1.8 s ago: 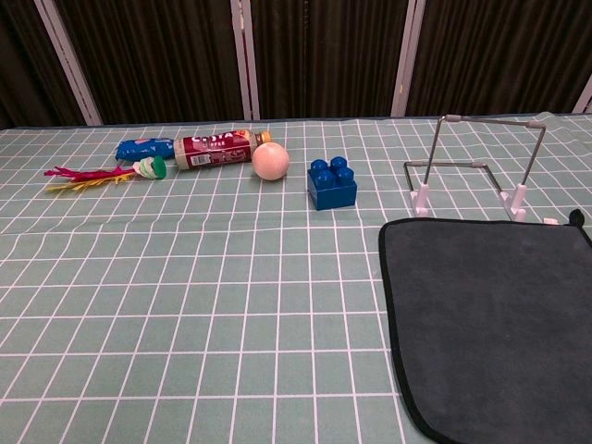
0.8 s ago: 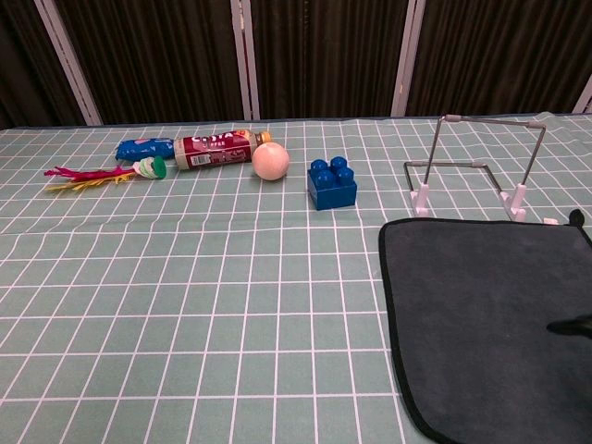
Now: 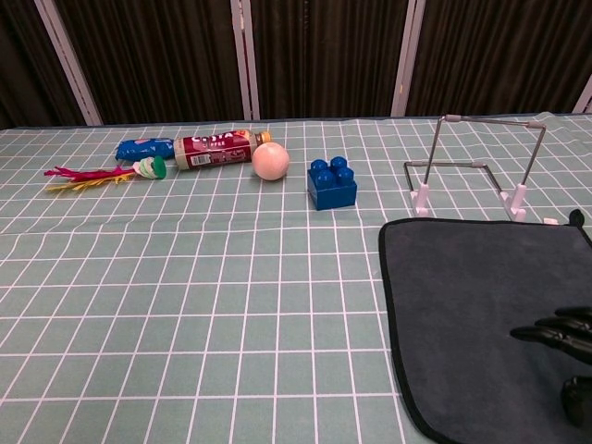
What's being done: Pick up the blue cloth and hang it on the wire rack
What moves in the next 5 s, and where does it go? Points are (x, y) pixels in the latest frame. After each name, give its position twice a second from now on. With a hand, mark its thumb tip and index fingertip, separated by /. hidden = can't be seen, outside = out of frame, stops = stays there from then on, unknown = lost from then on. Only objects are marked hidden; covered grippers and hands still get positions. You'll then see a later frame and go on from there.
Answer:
blue and grey cloth: (507, 328) (507, 328) (507, 328) (507, 328) (502, 312) (498, 287) (495, 275) (494, 268) (494, 262) stops
five-fingered robot hand: (589, 429)/(574, 421) (589, 425)/(575, 418) (590, 430)/(578, 423) (587, 422)/(576, 412) (554, 346)/(543, 336) (512, 269)/(504, 260) (497, 244)/(490, 235) (496, 230)/(489, 221) (497, 222)/(491, 213) (495, 227)/(488, 217) (491, 238)/(475, 205)

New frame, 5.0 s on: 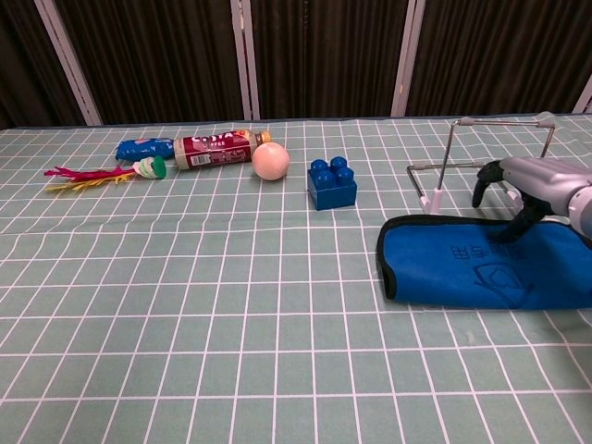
five-fingered robot hand: (491, 238)/(475, 205) (502, 250)/(476, 208) (494, 262)/(455, 216) (425, 268)/(379, 244) (408, 267)/(361, 254) (420, 267)/(376, 256) (424, 269)/(382, 259) (421, 270)/(381, 260) (416, 268)/(378, 261) (423, 268)/(386, 261) (435, 266)/(397, 259)

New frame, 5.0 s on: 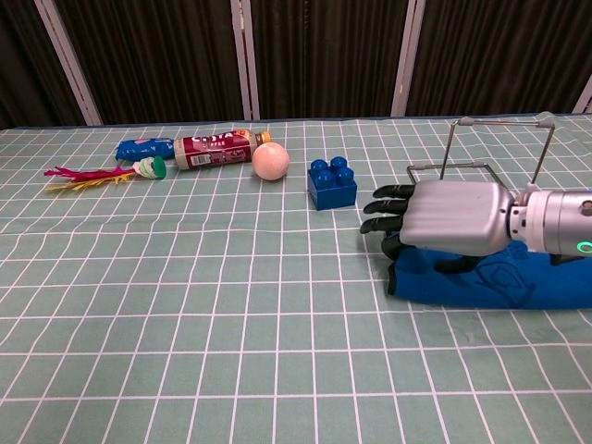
blue and grey cloth: (498, 263) (503, 262) (510, 258) (495, 191) (487, 127) (517, 109) (533, 126) (510, 132) (498, 126) stops
five-fingered robot hand: (436, 266)/(398, 259) (443, 265)/(418, 259) (453, 256)/(430, 244) (482, 162)/(478, 129) (515, 71)/(528, 25) (541, 42)/(555, 5) outside (543, 74)/(549, 37) (515, 71)/(521, 37) (512, 65)/(518, 34) (507, 72)/(514, 41)

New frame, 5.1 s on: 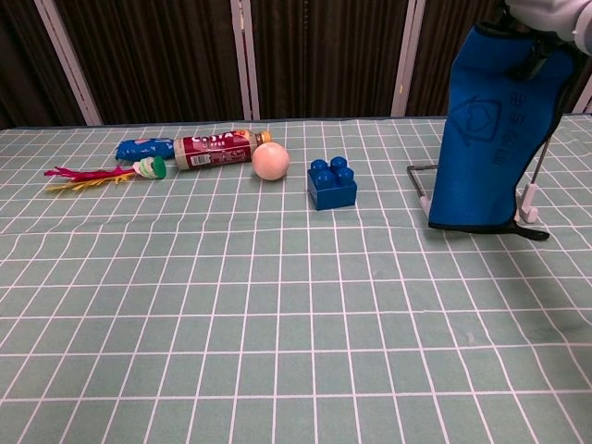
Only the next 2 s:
blue and grey cloth: (495, 125) (493, 128) (493, 130) (490, 165) (491, 165)
five-fingered robot hand: (507, 73)/(513, 42) (497, 80)/(504, 47) (497, 85)/(501, 51) (492, 79)/(507, 20) (558, 65)/(585, 7)

